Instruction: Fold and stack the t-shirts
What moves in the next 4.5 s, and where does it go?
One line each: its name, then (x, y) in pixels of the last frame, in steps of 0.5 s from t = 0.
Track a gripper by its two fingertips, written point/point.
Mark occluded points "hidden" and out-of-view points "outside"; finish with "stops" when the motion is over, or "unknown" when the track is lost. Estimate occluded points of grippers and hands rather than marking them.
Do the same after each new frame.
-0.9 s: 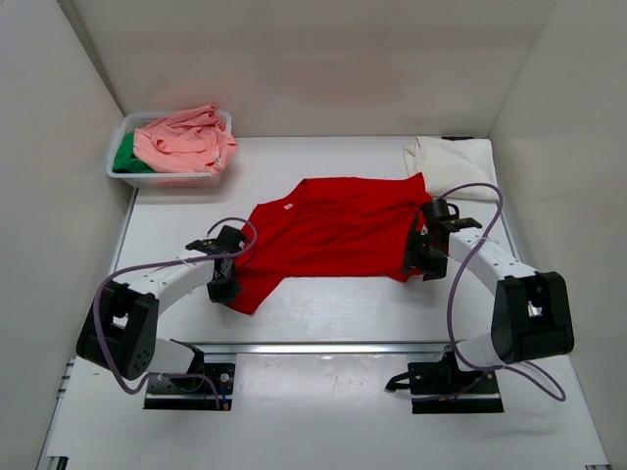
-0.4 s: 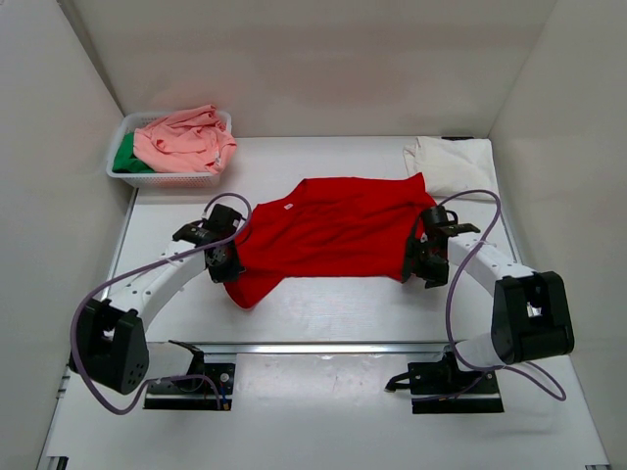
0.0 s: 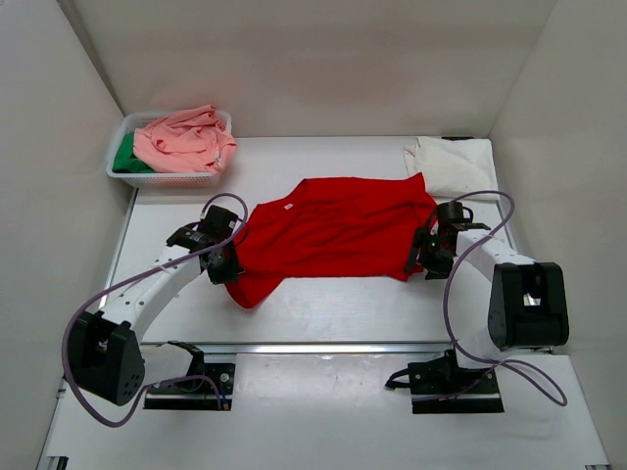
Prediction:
red t-shirt: (330, 233) (330, 233) (340, 221) (355, 171) (353, 172) (333, 211) (314, 121) (319, 143) (322, 183) (323, 170)
robot's left gripper: (236, 280)/(236, 280) (236, 280)/(236, 280) (233, 240)/(233, 240) (205, 91)/(205, 91) (175, 54)/(175, 54) (222, 96)/(222, 96) (190, 45)/(190, 45) (149, 13)/(149, 13) (201, 42)/(201, 42) (209, 29)/(209, 29)
robot's right gripper: (405, 269)/(426, 276) (407, 264)/(409, 265) (436, 215)/(438, 217) (466, 124)/(468, 125) (521, 90)/(524, 91) (436, 111)/(439, 112) (451, 72)/(453, 73) (492, 88)/(495, 88) (440, 88)/(443, 88) (429, 63)/(432, 63)

